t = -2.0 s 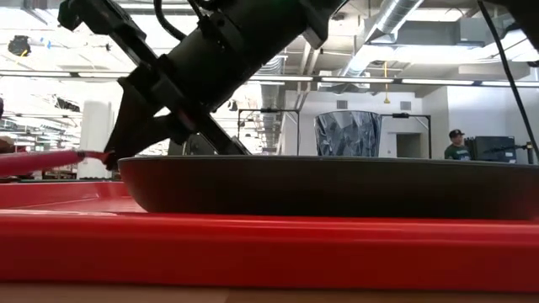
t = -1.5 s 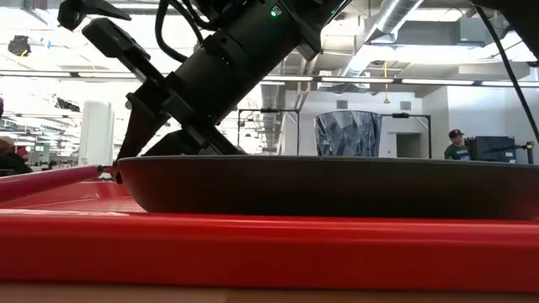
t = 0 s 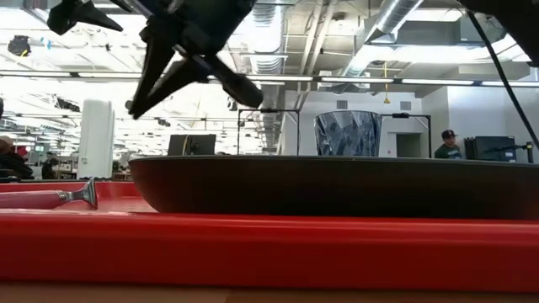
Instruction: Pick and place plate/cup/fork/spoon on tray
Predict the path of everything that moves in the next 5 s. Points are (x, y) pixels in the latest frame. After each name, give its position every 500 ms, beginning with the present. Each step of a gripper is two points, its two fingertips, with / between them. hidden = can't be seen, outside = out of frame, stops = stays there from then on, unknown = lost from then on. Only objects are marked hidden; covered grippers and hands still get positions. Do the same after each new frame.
pink-handled fork: (40, 199) (40, 199) (40, 199) (40, 199) (40, 199) (43, 199) (57, 199) (71, 199) (74, 199) (73, 199) (83, 199)
robot's left gripper: (125, 31)/(134, 15) (127, 31)/(134, 15) (99, 68)/(99, 68) (60, 86)/(60, 86) (92, 165)/(92, 165) (83, 203)/(83, 203) (114, 183)/(114, 183) (154, 175)/(154, 175) (167, 178)/(167, 178) (127, 145)/(127, 145) (152, 190)/(152, 190)
robot's right gripper: (131, 111)/(134, 113) (114, 120)/(114, 120) outside outside outside outside outside outside outside outside outside

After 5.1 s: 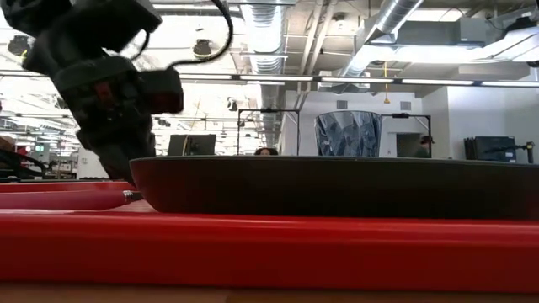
pink-handled fork: (86, 199) (86, 199) (86, 199) (88, 199) (91, 196) (72, 185) (53, 173) (71, 192) (83, 203) stops
black plate: (347, 187) (347, 187) (347, 187) (347, 187) (349, 187) (356, 187) (364, 188) stops
robot's left gripper: (160, 196)/(160, 196) (123, 158)/(123, 158) (98, 72)/(98, 72) (101, 62)/(101, 62) (103, 63)/(103, 63) (104, 63)/(104, 63) (104, 64)/(104, 64) (105, 64)/(105, 64) (107, 64)/(107, 64) (108, 68)/(108, 68) (89, 134)/(89, 134)
robot's right gripper: outside (247, 32)/(253, 37) (161, 139)/(194, 153) (158, 180)/(188, 189) (172, 184)/(178, 186) (120, 152)/(121, 152) (110, 175)/(111, 176) (119, 183)/(139, 194) (134, 144)/(138, 147) outside outside

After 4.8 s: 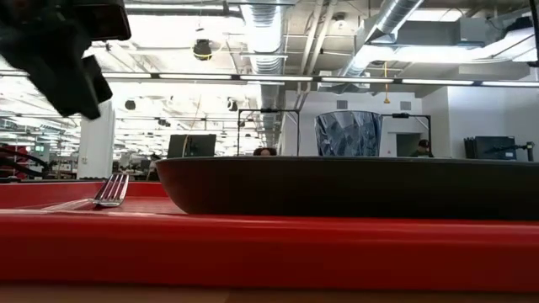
pink-handled fork: (83, 203) (83, 203) (83, 203) (82, 203) (73, 202) (64, 201) (59, 200) (69, 200) (74, 200) (76, 200) (83, 200)
black plate: (366, 188) (366, 188) (366, 188) (366, 188) (370, 187) (373, 187) (377, 187) (381, 187) stops
faceted blue-grey cup: (348, 153) (348, 153) (348, 153) (348, 153) (352, 153) (356, 154) (360, 154) (363, 154) stops
robot's left gripper: (96, 115)/(96, 115) (104, 172)/(104, 172) (100, 184)/(100, 184) (92, 191)/(92, 191) (63, 204)/(63, 204) (51, 153)/(51, 153) (61, 183)/(61, 183) (83, 177)/(83, 177) (121, 178)/(121, 178) (108, 154)/(108, 154) (99, 179)/(99, 179)

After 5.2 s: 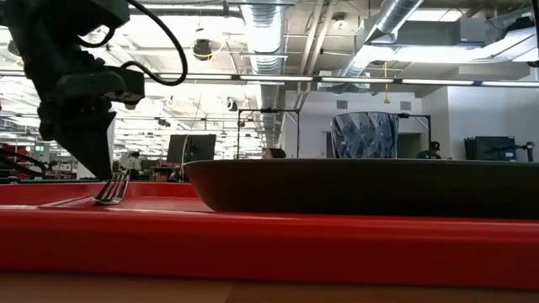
pink-handled fork: (86, 199) (93, 199) stops
robot's left gripper: (107, 178)/(107, 178) (140, 167)/(140, 167) (115, 167)/(115, 167) (118, 184)/(118, 184) (121, 176)/(121, 176) (140, 98)/(144, 95) (135, 145)/(154, 139) (128, 179)/(147, 174) (127, 190)/(145, 184) (126, 190)/(137, 187) (127, 196)/(128, 195)
robot's right gripper: outside outside outside outside outside outside outside outside (302, 2)/(311, 7) stops

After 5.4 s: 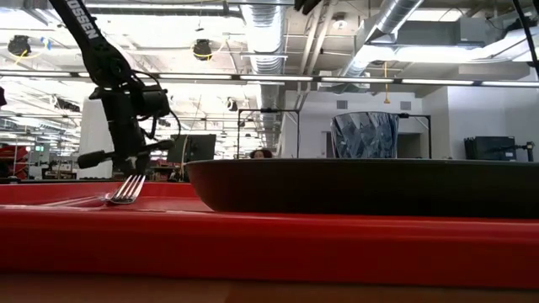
metal spoon: hidden hidden (162, 104) (160, 107) (159, 111) (160, 111) (170, 113) (184, 143) (163, 159) (143, 175) (136, 182)
robot's left gripper: (140, 190)/(141, 190) (158, 156)/(158, 156) (165, 109)/(165, 109) (168, 109)/(168, 109) (164, 114)/(164, 114) (166, 110)/(166, 110) (172, 107)/(172, 107) (149, 97)/(156, 84) (147, 85)/(156, 69) (148, 86)/(157, 71) (149, 88)/(158, 73)
robot's right gripper: (297, 12)/(306, 16) (268, 53)/(273, 56) (209, 66)/(220, 82) (192, 88)/(203, 106) (190, 95)/(201, 111) (194, 102)/(201, 114) (195, 104)/(196, 105) (205, 117)/(205, 117) (172, 111)/(172, 112) (170, 129)/(170, 129) (160, 147)/(161, 148)

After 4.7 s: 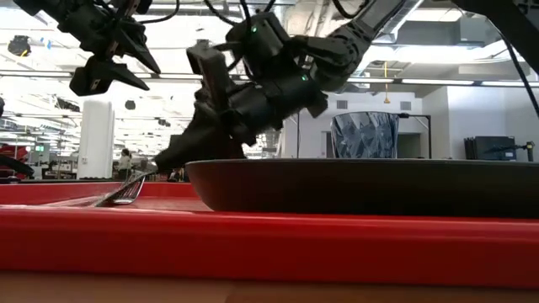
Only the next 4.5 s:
metal spoon: (135, 181) (137, 182) (139, 183) (139, 185) (138, 187) (139, 189) (141, 191) (143, 194) (144, 194) (144, 198)
robot's right gripper: (158, 151)/(159, 152) (162, 154)/(162, 155) (164, 163)/(165, 165) (169, 169)/(170, 171) (165, 186)/(167, 189) (164, 182)/(168, 188) (163, 180)/(170, 190) (158, 176)/(171, 193) (154, 166)/(169, 183) (158, 168)/(174, 185)

